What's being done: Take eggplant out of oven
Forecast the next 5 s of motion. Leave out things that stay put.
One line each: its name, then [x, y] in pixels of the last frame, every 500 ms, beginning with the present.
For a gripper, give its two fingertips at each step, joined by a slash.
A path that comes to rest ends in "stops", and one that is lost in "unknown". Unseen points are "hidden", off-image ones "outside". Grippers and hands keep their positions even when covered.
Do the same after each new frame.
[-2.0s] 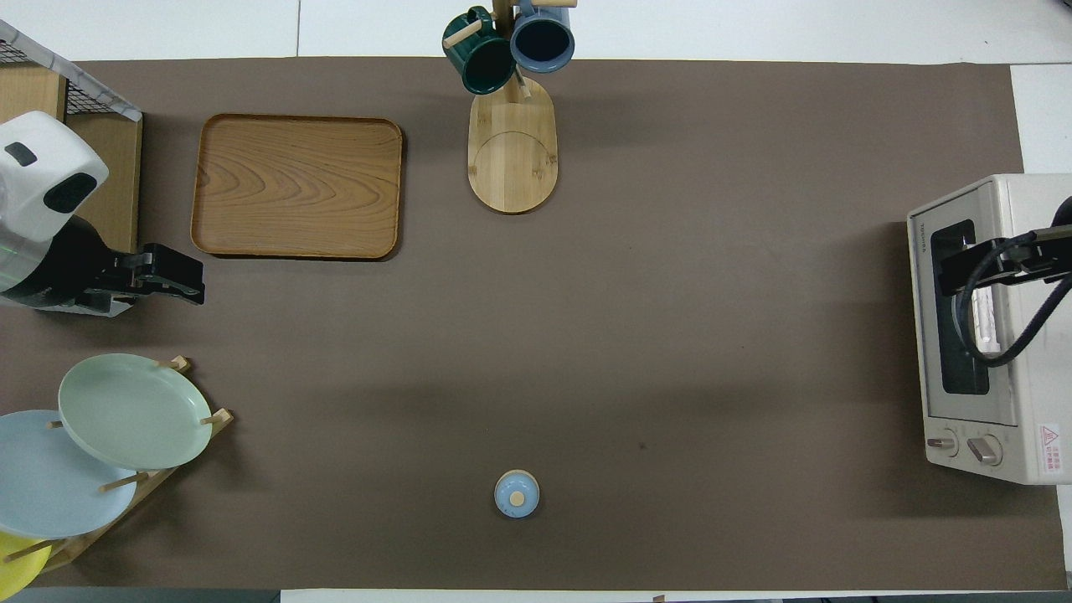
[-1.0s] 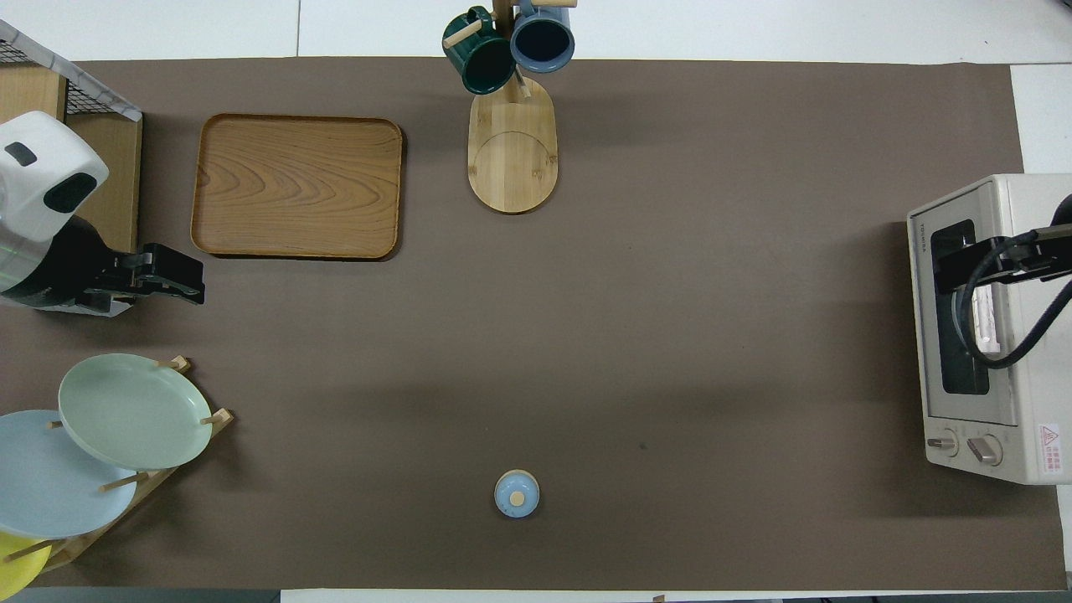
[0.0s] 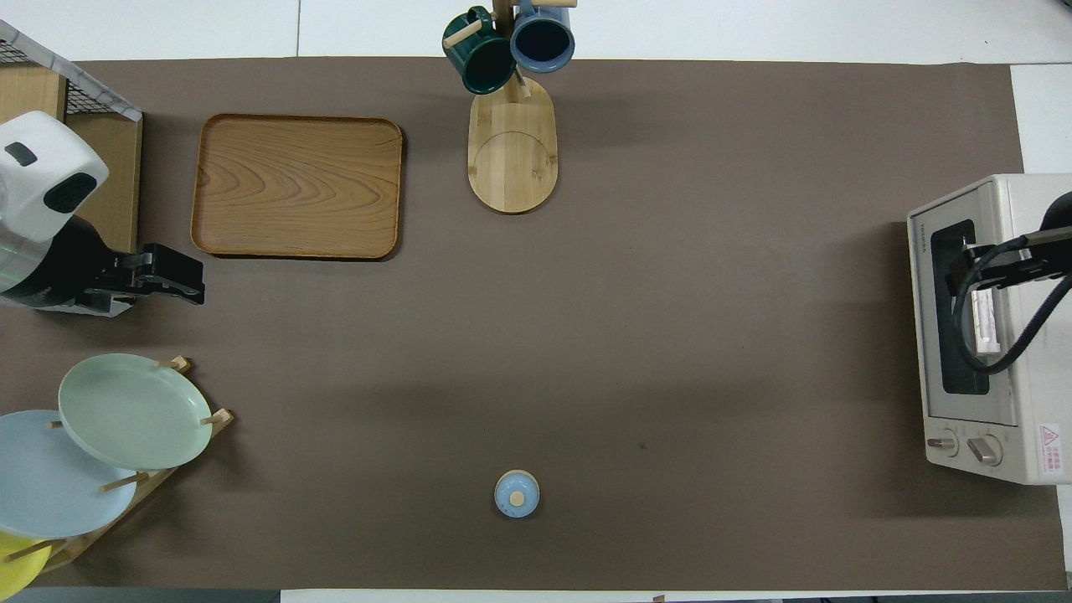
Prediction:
oven door with glass window: [961, 305] [961, 305] [961, 305] [961, 305] [957, 305] [945, 305] [916, 306] [886, 309] [872, 313] stops
robot's right gripper: [987, 283]/[956, 288] [966, 286]/[965, 286] [985, 307]/[984, 307] [983, 308]/[982, 308] [994, 311]/[993, 311] [971, 309]/[971, 310] [901, 303]/[901, 303] [827, 294]/[826, 294] [803, 298]/[803, 298] [799, 293]/[799, 293] [809, 267]/[788, 270]

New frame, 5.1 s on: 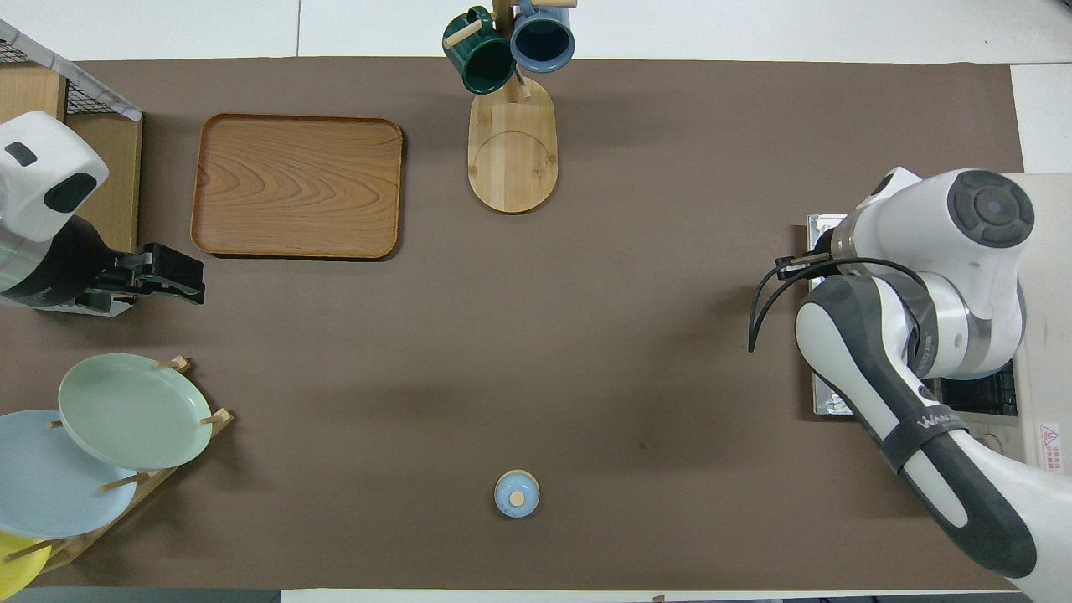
light blue plate: hidden [951, 318] hidden hidden [950, 305] [950, 302] [936, 283] hidden [744, 281] [694, 290] [597, 307]
dark purple eggplant: hidden hidden hidden hidden hidden [961, 281] [940, 275] hidden [759, 270] [708, 277] [609, 290]
robot's left gripper: [190, 290]/[100, 299] [190, 290]/[100, 299] [190, 290]/[100, 299] [184, 284]/[94, 294] [183, 280]/[94, 290] [184, 267]/[95, 277] [200, 250]/[116, 259] [222, 237]/[144, 246] [228, 236]/[151, 244] [226, 235]/[149, 242] [221, 230]/[143, 238]
robot's right gripper: [829, 266]/[797, 270] [934, 285]/[881, 292] [884, 303]/[852, 309] [887, 308]/[857, 316] [895, 308]/[866, 318] [900, 307]/[881, 314] [888, 313]/[887, 313] [821, 303]/[819, 304] [730, 311]/[729, 312] [593, 326]/[592, 327] [492, 331]/[490, 332]

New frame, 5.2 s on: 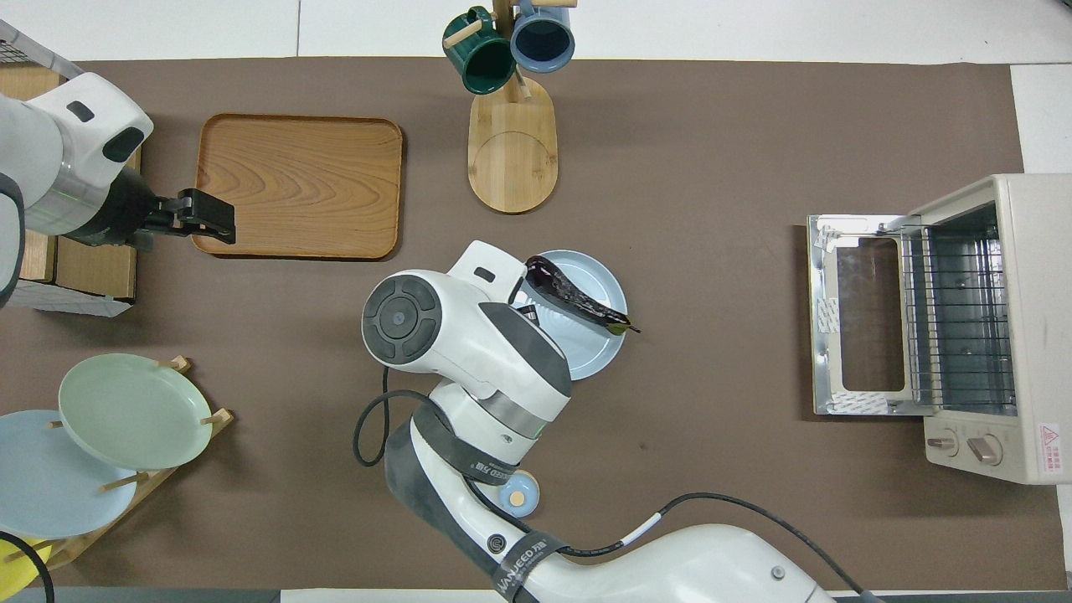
oven door with glass window: [868, 315] [868, 315] [868, 315] [868, 315] [868, 315] [868, 315] [868, 315] [869, 314] [871, 313] [961, 305] [961, 305]
light blue plate: [565, 313] [512, 318] stops
dark purple eggplant: [576, 295] [515, 316] [508, 320] [507, 320] [507, 320] [507, 320] [515, 310] stops
robot's left gripper: [217, 229]/[140, 238] [217, 229]/[139, 238] [243, 224]/[169, 244] [354, 241]/[294, 291] [455, 282]/[423, 347] [501, 312]/[490, 377] [520, 324]/[515, 382] [514, 306]/[508, 365] [510, 274]/[504, 334] [511, 279]/[505, 332] [509, 286]/[505, 321]
robot's right gripper: [469, 335]/[467, 336] [456, 322]/[441, 325] [601, 251]/[593, 253] [715, 262]/[714, 262] [751, 290]/[750, 290] [780, 303]/[779, 304] [795, 310]/[795, 310] [803, 310]/[803, 310] [860, 284]/[859, 284] [965, 277]/[964, 277] [1000, 266]/[997, 267]

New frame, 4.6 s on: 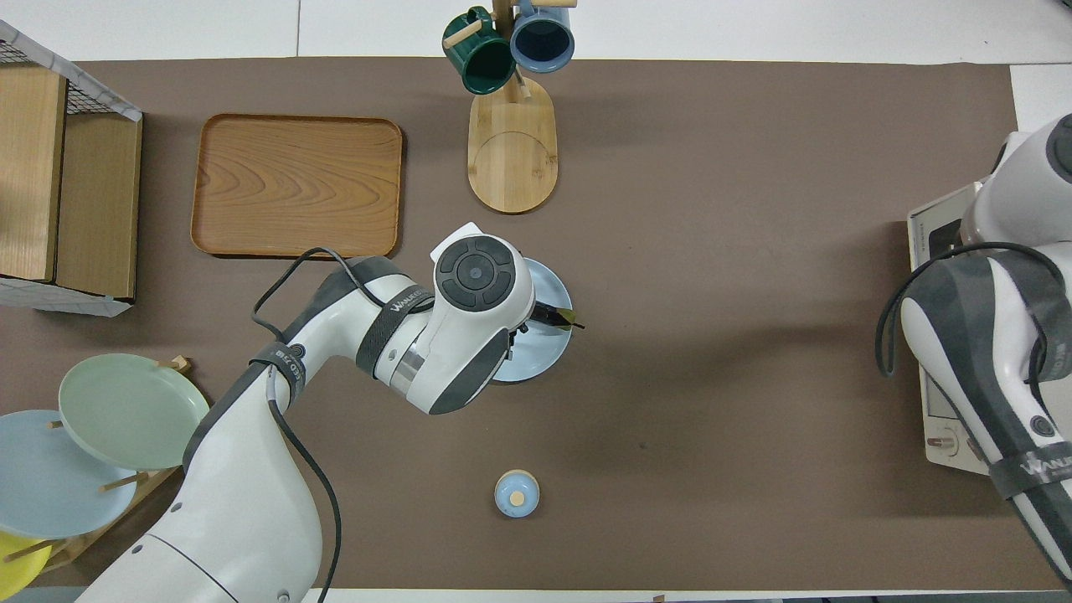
dark purple eggplant: [521, 308] [519, 307] [505, 286] [396, 246] [288, 226] [291, 215] [301, 205] [303, 199] stops
robot's left gripper: [511, 279]/[505, 330] [505, 290]/[503, 313] [495, 274]/[493, 296] [368, 206]/[355, 228] [280, 203]/[257, 212] [297, 195]/[275, 198] [303, 190]/[281, 193] [305, 181]/[283, 184] [320, 168]/[262, 174] [279, 158]/[209, 166] [217, 193]/[132, 203]
robot's right gripper: [971, 279]/[970, 280] [1014, 258]/[999, 262] [1053, 258]/[966, 276] [1043, 282]/[948, 297] [1042, 296]/[948, 311] stops

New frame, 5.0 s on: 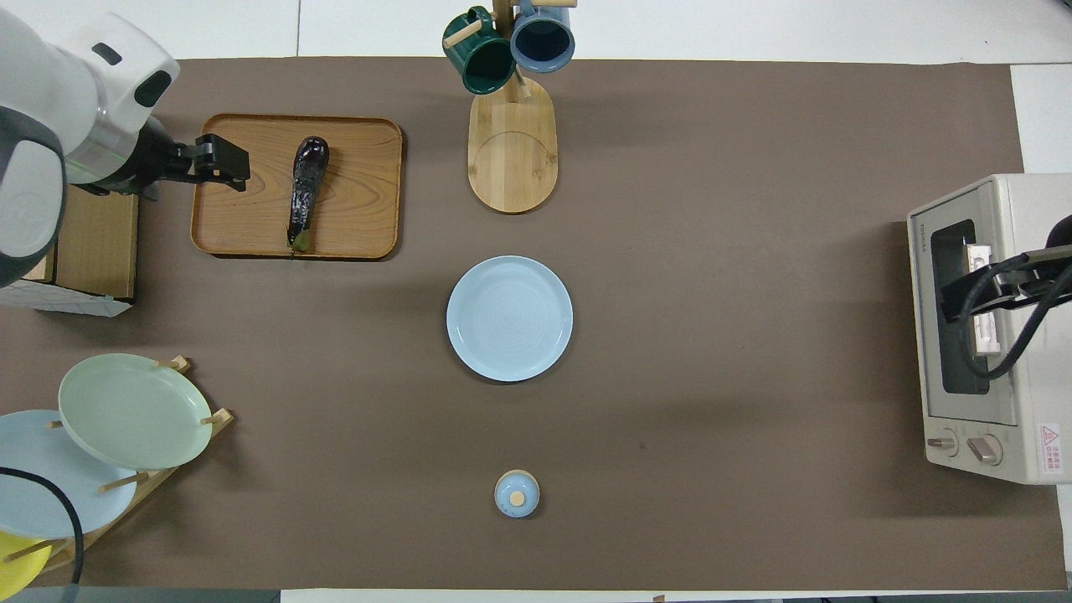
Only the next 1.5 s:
robot's left gripper: [220, 189]/[135, 199] [210, 264]/[122, 274] [202, 284]/[113, 298] [197, 284]/[108, 299]

